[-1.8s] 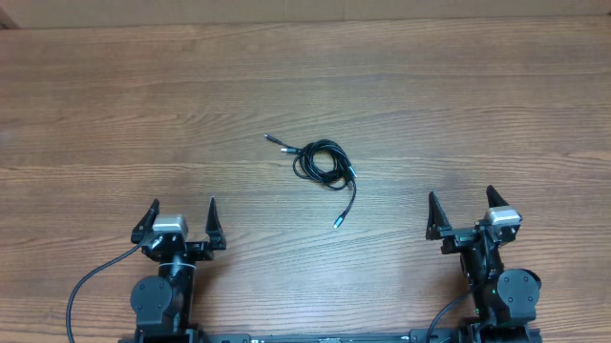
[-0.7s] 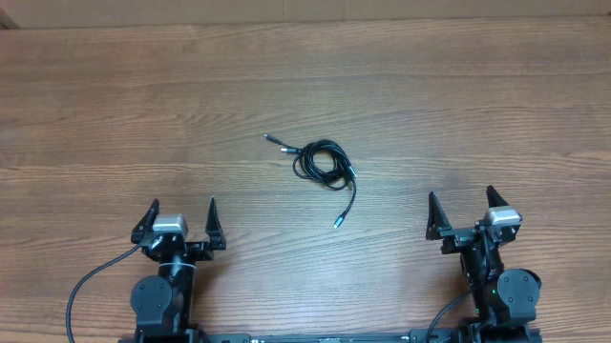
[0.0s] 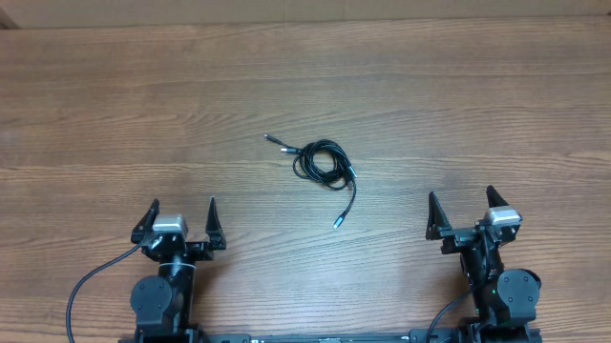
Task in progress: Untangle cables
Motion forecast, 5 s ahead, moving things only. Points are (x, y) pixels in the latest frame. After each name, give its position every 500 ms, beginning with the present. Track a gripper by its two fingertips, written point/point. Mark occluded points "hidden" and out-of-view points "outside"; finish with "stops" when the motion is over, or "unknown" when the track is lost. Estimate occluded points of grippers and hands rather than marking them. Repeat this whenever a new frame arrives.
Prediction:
black cable with silver plugs: (327, 168) (327, 168) (327, 168) (327, 168) (327, 168) (327, 168) (323, 177) (325, 175) (326, 181) stops
black cable with black plugs: (320, 161) (320, 161) (320, 161) (320, 161) (320, 161) (320, 161) (320, 168) (322, 166) (323, 171) (323, 173) (309, 157)
robot's left gripper: (160, 202)/(211, 201) (164, 205)/(213, 202) (169, 207)/(217, 201) (167, 187)/(216, 175) (222, 117)/(265, 111) (299, 161)/(333, 155) (310, 173)/(310, 173) (311, 168)/(312, 168) (313, 175)/(313, 175) (318, 176)/(318, 176) (297, 176)/(297, 176)
robot's right gripper: (433, 194)/(484, 188) (432, 197)/(480, 193) (436, 190)/(484, 191) (433, 171)/(481, 179) (428, 164)/(475, 171) (428, 164)/(475, 171) (415, 152)/(457, 157) (352, 179)/(372, 178) (343, 174)/(357, 173) (348, 173)/(348, 173) (388, 175)/(388, 175)

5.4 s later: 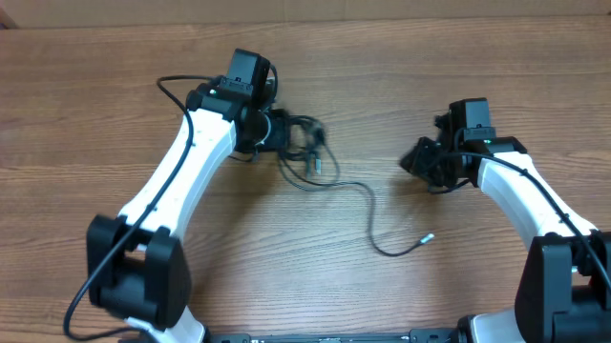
black cable with silver plugs: (333, 177) (354, 197) (363, 208) (367, 210) (364, 210) (365, 212) (360, 209) (345, 203) (327, 195) (323, 195) (334, 202)
black cable with black plugs: (295, 140) (318, 161) (326, 173) (329, 171) (326, 173) (326, 175) (323, 173) (313, 168) (295, 160) (295, 155) (312, 155)
robot's left gripper: (280, 142)/(280, 142) (305, 163)/(305, 163) (318, 174)/(319, 174) (309, 167)/(309, 167) (319, 174)/(319, 174) (323, 174)/(323, 174) (326, 172)/(326, 172) (301, 163)/(301, 163) (271, 159)/(271, 159) (287, 147)/(305, 150) (263, 149)/(284, 150)
robot's right gripper: (402, 164)/(411, 168) (345, 175)/(363, 180) (347, 168)/(357, 169) (385, 193)/(400, 196) (335, 167)/(360, 168) (346, 171)/(353, 171) (342, 170)/(343, 170) (337, 174)/(337, 174) (417, 134)/(417, 134) (416, 132)/(442, 140) (412, 137)/(439, 145)

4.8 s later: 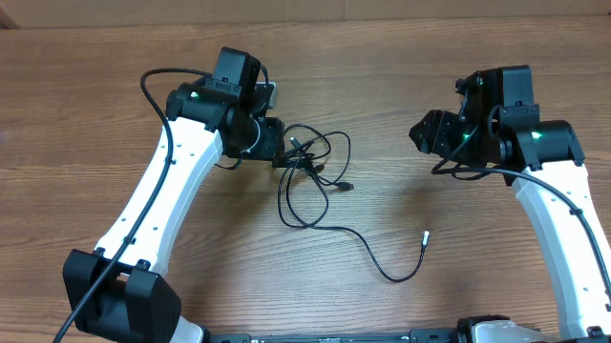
black cable with silver plugs: (334, 202) (334, 202) (336, 202) (336, 202) (336, 202) (336, 202) (342, 194) (355, 177) (356, 179) (369, 184) (409, 186)
black cable with black plugs: (311, 155) (313, 155) (330, 155) (330, 155) (330, 155) (330, 155) (334, 142) (347, 141) (345, 142) (346, 146) (396, 145)
robot's left gripper: (259, 148)/(283, 149) (273, 170)/(291, 166) (297, 169)/(298, 169) (300, 122)/(300, 122) (276, 146)/(298, 141) (298, 167)/(305, 165) (311, 133)/(311, 133) (327, 123)/(327, 123) (328, 123)/(328, 123) (287, 123)/(293, 124) (231, 109)/(233, 109)
robot's right gripper: (413, 134)/(439, 143) (411, 138)/(438, 146) (411, 139)/(439, 148) (401, 128)/(431, 138) (382, 138)/(411, 147) (383, 142)/(411, 150) (381, 139)/(412, 149) (371, 132)/(399, 141) (370, 143)/(377, 144) (398, 143)/(398, 143) (435, 102)/(435, 102)

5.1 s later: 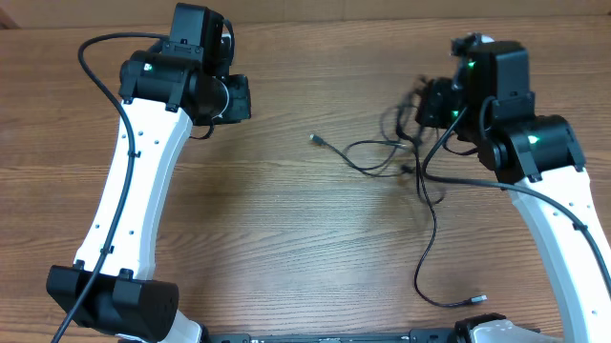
black cable with silver plugs: (414, 186) (403, 179) (392, 172) stops
black cable with black plugs: (403, 145) (390, 157) (378, 169) (374, 172) stops
robot's left gripper: (235, 109)/(238, 108) (248, 108)/(254, 108) (274, 114)/(283, 113) (324, 125)/(350, 125) (357, 140)/(381, 142) (350, 157)/(370, 158) (356, 172)/(370, 173) (359, 177)/(359, 177) (341, 152)/(348, 152) (365, 181)/(385, 170) (364, 185)/(375, 178)
robot's right gripper: (421, 93)/(421, 93) (367, 81)/(367, 81) (399, 112)/(399, 112) (438, 118)/(466, 124) (485, 126)/(522, 145) (484, 127)/(524, 147) (483, 127)/(524, 148) (482, 128)/(523, 150) (472, 127)/(516, 150) (470, 129)/(515, 151) (469, 132)/(514, 153)

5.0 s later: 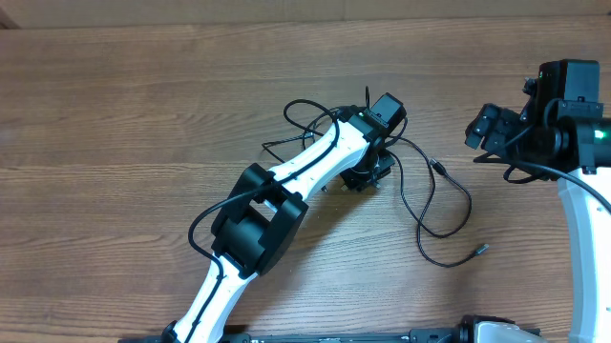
black cable with silver plugs: (390, 173) (388, 171) (388, 171) (385, 169) (382, 162) (380, 161) (374, 173) (386, 178) (389, 177) (378, 175) (381, 176)
black cable with black plugs: (375, 175) (372, 171) (372, 171) (372, 171) (368, 171) (363, 171) (362, 171) (367, 179) (365, 181) (355, 182) (352, 183)
robot's left gripper: (365, 184)/(375, 177) (351, 168)/(366, 157) (337, 156)/(362, 143) (348, 163)/(348, 163) (335, 128)/(335, 128) (338, 116)/(338, 116) (356, 117)/(356, 117) (326, 117)/(326, 117) (288, 105)/(289, 105) (310, 99)/(317, 99) (337, 106)/(359, 114)
robot's right gripper: (469, 132)/(514, 153) (469, 132)/(514, 153) (469, 131)/(515, 152) (469, 132)/(514, 153) (444, 124)/(485, 144) (363, 126)/(393, 137) (348, 119)/(365, 125) (395, 133)/(395, 133) (380, 94)/(380, 94) (367, 101)/(367, 101) (366, 99)/(366, 99)

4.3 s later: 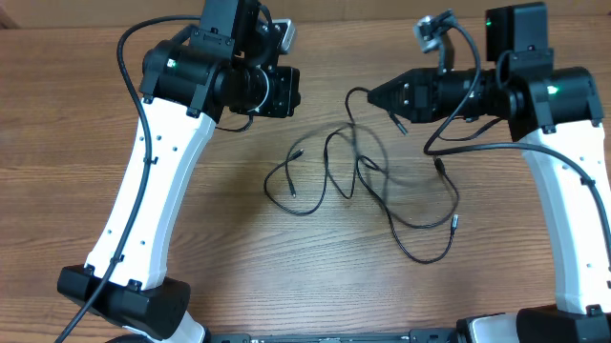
black cable with silver plugs: (377, 174) (380, 175) (382, 177) (385, 175) (386, 173) (387, 174) (389, 188) (389, 191) (388, 192) (378, 181) (378, 148)
black cable with black plugs: (356, 181) (353, 183) (350, 184) (348, 185) (350, 185) (350, 185) (351, 187) (351, 188) (351, 188) (346, 176) (346, 81)
robot's left gripper: (299, 98)/(300, 98) (333, 106)/(350, 109) (330, 85)/(354, 97) (342, 87)/(357, 96) (356, 51)/(368, 59) (342, 74)/(342, 74) (283, 116)/(293, 118) (206, 114)/(233, 108) (184, 119)/(222, 107) stops
robot's right gripper: (369, 99)/(369, 99) (368, 99)/(368, 99) (360, 102)/(360, 102) (358, 89)/(358, 89) (357, 76)/(357, 76) (367, 87)/(367, 87) (417, 125)/(452, 138) (369, 165)/(400, 161) (351, 176)/(374, 167) (346, 150)/(346, 150) outside

